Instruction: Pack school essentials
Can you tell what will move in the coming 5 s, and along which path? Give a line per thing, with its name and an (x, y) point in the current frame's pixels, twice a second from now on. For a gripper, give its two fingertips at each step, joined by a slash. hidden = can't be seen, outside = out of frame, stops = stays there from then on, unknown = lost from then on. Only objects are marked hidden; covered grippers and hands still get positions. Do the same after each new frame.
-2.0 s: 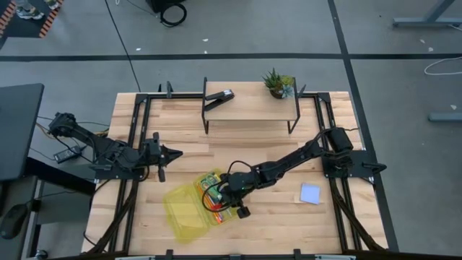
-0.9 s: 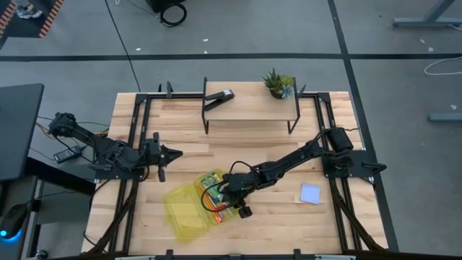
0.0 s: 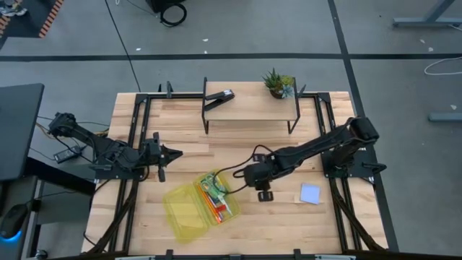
robot's right gripper: (254, 187)/(253, 181) (284, 186)/(285, 181) (302, 197)/(305, 192) (306, 200)/(307, 196) (309, 202)/(311, 196) (307, 204)/(310, 195) (307, 204)/(309, 196) (308, 203)/(311, 195) (308, 202)/(311, 195) (306, 200)/(309, 193) (303, 200)/(306, 193)

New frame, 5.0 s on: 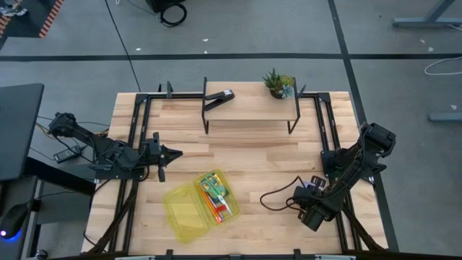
blue sticky note pad: (310, 191) (310, 192) (309, 192) (309, 191) (302, 190) (288, 189) (262, 187) (247, 184) (234, 183) (223, 190) (214, 198)
robot's right gripper: (303, 200)/(306, 193) (304, 199)/(304, 196) (303, 199)/(304, 197) (302, 198)/(302, 197) (301, 197)/(301, 197) (285, 195)/(285, 195) (259, 195)/(259, 195) (247, 193)/(247, 193) (236, 192)/(236, 192) (226, 196)/(226, 196) (220, 208)/(220, 208)

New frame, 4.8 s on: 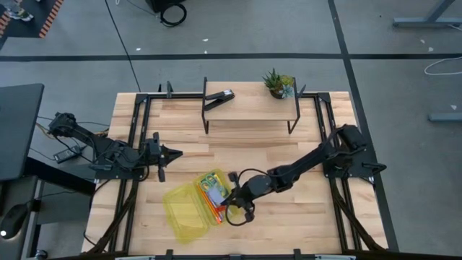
blue sticky note pad: (217, 196) (211, 201) (204, 201) (207, 197) (211, 193) (214, 192) (215, 202) (218, 204) (222, 203) stops
robot's right gripper: (221, 205)/(221, 205) (216, 211)/(216, 211) (209, 211)/(209, 211) (211, 208)/(211, 208) (216, 199)/(216, 199) (218, 201)/(218, 201) (221, 212)/(221, 212) (226, 217)/(226, 217) (232, 212)/(232, 212) (234, 210)/(234, 210) (229, 210)/(229, 210)

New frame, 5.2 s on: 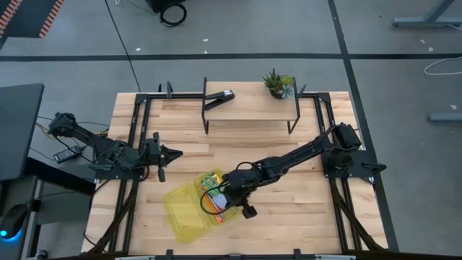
blue sticky note pad: (222, 201) (215, 207) (212, 202) (212, 200) (210, 200) (214, 205) (211, 207) (213, 210) (212, 209) (214, 208) (216, 207)
robot's right gripper: (226, 209)/(226, 209) (222, 216)/(222, 216) (219, 210)/(219, 210) (215, 215)/(215, 215) (216, 209)/(216, 209) (218, 217)/(218, 217) (216, 218)/(216, 217) (220, 218)/(220, 218) (219, 217)/(219, 217) (221, 216)/(221, 216) (225, 215)/(225, 215)

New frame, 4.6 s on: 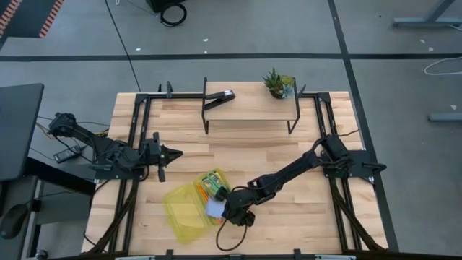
robot's left gripper: (183, 152)/(183, 154) (183, 152)/(183, 154) (183, 152)/(183, 154) (183, 153)/(183, 154) (183, 159)/(183, 160) stops
robot's right gripper: (222, 215)/(222, 215) (226, 215)/(226, 215) (226, 210)/(226, 210) (226, 205)/(225, 204) (224, 205)/(219, 202) (224, 208)/(218, 204) (216, 209)/(211, 204) (210, 208)/(207, 204) (209, 203)/(206, 199) (207, 191)/(205, 187) (224, 171)/(223, 168)

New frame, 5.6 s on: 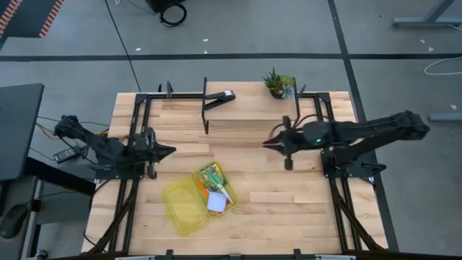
robot's left gripper: (178, 150)/(178, 150) (168, 141)/(168, 141) (166, 144)/(166, 145) (168, 163)/(168, 163) (167, 174)/(167, 174) (169, 182)/(169, 182) (173, 170)/(173, 170) (178, 154)/(178, 154) stops
robot's right gripper: (263, 146)/(263, 144) (281, 137)/(281, 135) (296, 133)/(296, 131) (301, 135)/(301, 133) (300, 135)/(300, 133) (295, 137)/(295, 135) (290, 137)/(290, 136) (290, 134)/(290, 134) stops

